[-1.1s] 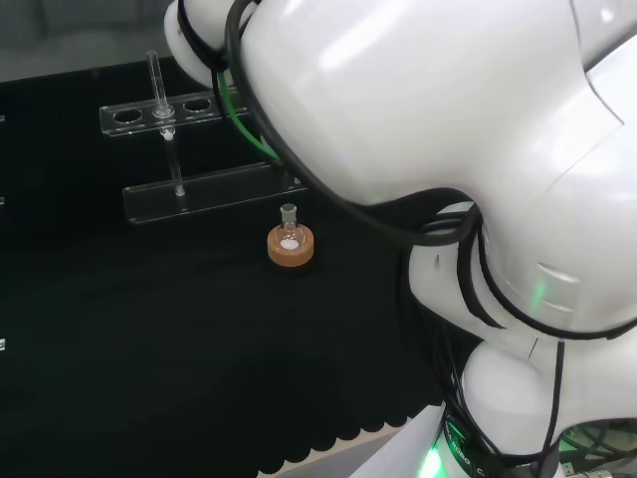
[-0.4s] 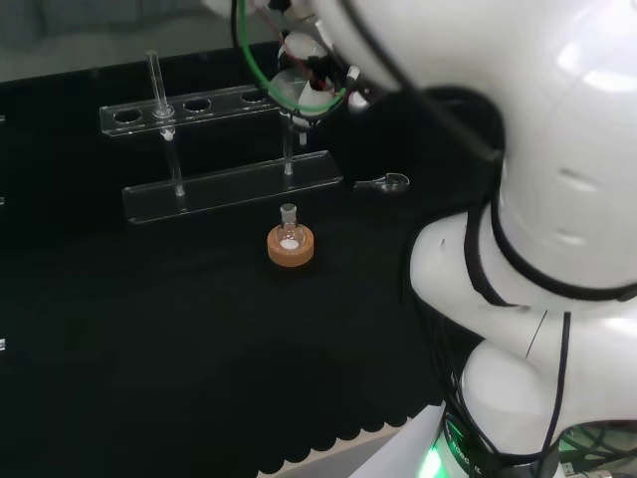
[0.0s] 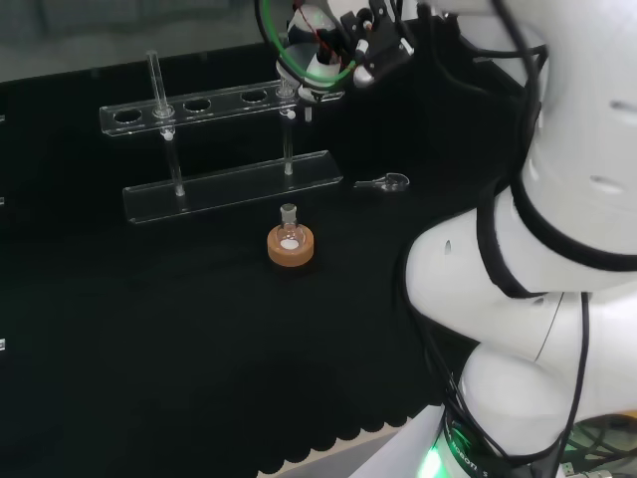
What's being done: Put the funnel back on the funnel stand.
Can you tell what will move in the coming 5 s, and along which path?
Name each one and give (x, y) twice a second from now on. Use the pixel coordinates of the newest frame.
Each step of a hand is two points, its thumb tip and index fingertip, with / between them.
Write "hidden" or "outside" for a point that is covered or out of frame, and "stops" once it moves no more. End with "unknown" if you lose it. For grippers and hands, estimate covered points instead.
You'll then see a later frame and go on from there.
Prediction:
translucent plastic funnel: (302, 77) (285, 44) (300, 15) (320, 38) (328, 44) (324, 42) (319, 41) (314, 46) (314, 55) (313, 65) (314, 76)
robot hand: (309, 97)/(303, 72) (290, 67)/(285, 41) (304, 36)/(300, 12) (321, 56)/(319, 32) (328, 62)/(327, 37) (324, 59)/(323, 35) (318, 58)/(317, 34) (314, 62)/(313, 38) (314, 71)/(313, 46) (314, 79)/(313, 54) (316, 83)/(316, 55)

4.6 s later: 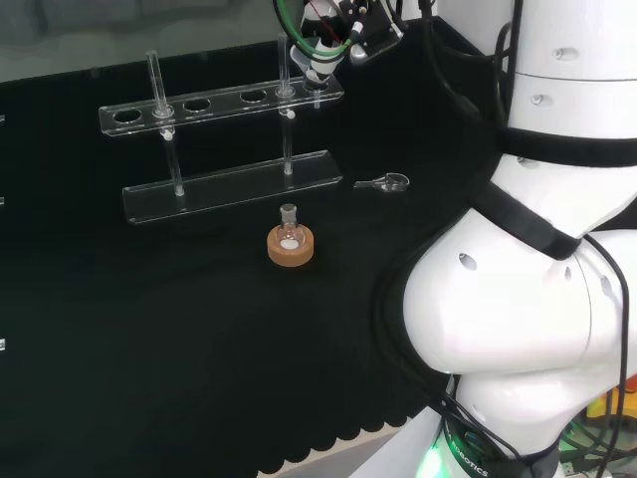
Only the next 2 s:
translucent plastic funnel: (313, 67) (314, 78) stops
robot hand: (315, 81)/(313, 56) (316, 83)/(317, 55) (325, 79)/(327, 51) (336, 73)/(340, 46) (344, 68)/(349, 42)

